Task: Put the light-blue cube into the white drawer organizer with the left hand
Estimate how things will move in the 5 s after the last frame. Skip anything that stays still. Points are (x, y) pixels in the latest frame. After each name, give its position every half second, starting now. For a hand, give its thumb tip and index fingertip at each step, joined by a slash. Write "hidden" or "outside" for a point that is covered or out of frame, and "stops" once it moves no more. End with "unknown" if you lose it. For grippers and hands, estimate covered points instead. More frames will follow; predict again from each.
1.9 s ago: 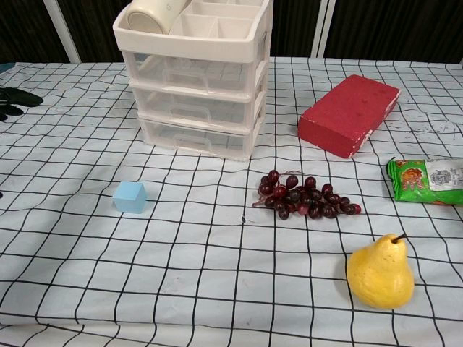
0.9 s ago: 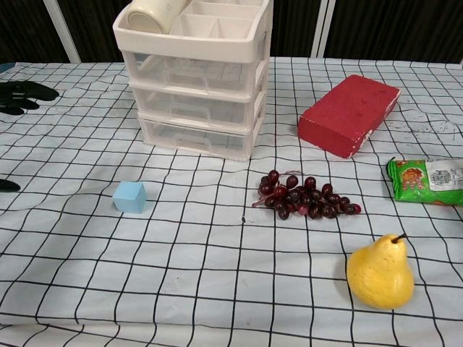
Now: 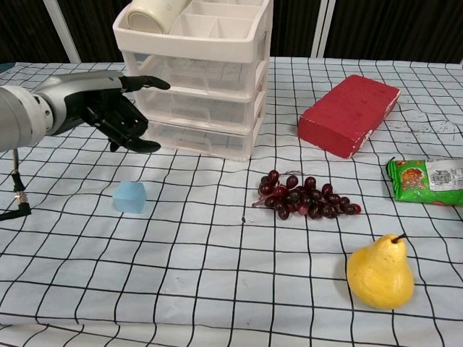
clear plastic drawer: (198, 64) (198, 64) (198, 64) (200, 63) (198, 67) (195, 72) (195, 72) (195, 72) (193, 76) (187, 84) (184, 89)
left robot hand: (161, 147)/(170, 87) (192, 137)/(194, 82) (207, 136)/(205, 89) (213, 134)/(209, 90) (211, 138)/(210, 94) (197, 153)/(202, 110) (176, 149)/(185, 87) (155, 117)/(172, 42) (156, 117)/(171, 68) (154, 115)/(166, 82) (126, 128)/(140, 59)

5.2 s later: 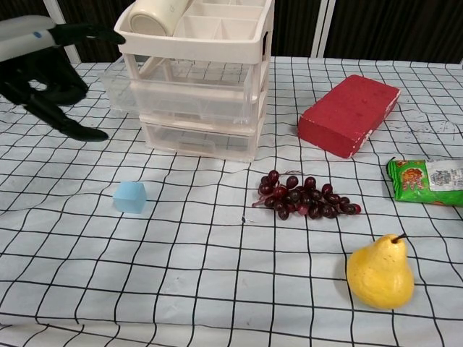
light-blue cube: (130, 197) (130, 197) (130, 197) (130, 197) (130, 197) (126, 181) (127, 89) (142, 21) (161, 55) (164, 79) (164, 79)
left robot hand: (109, 137)/(125, 41) (18, 160)/(27, 93) (43, 186)/(59, 139) (93, 198)/(109, 162) (117, 205)/(129, 179) (119, 189)/(128, 166) (120, 98)/(127, 77) (136, 33)/(138, 8) (154, 60)/(152, 28) (137, 82)/(132, 56) (94, 111)/(80, 102)

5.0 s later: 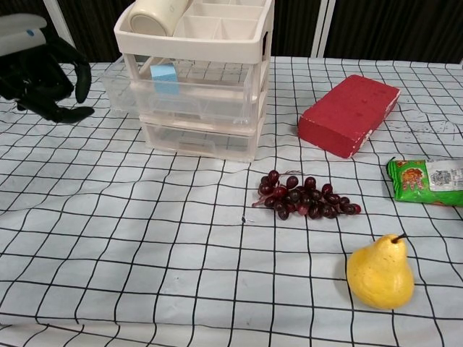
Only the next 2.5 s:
light-blue cube: (164, 79) (165, 78) (169, 72) (177, 64) stops
clear plastic drawer: (184, 89) (184, 88) (189, 81) (197, 69) (200, 66) (200, 66)
left robot hand: (94, 111)/(80, 102) (123, 143)/(112, 136) (164, 135)/(156, 129) (175, 120)/(166, 113) (154, 113)/(148, 103) (125, 113)/(128, 98)

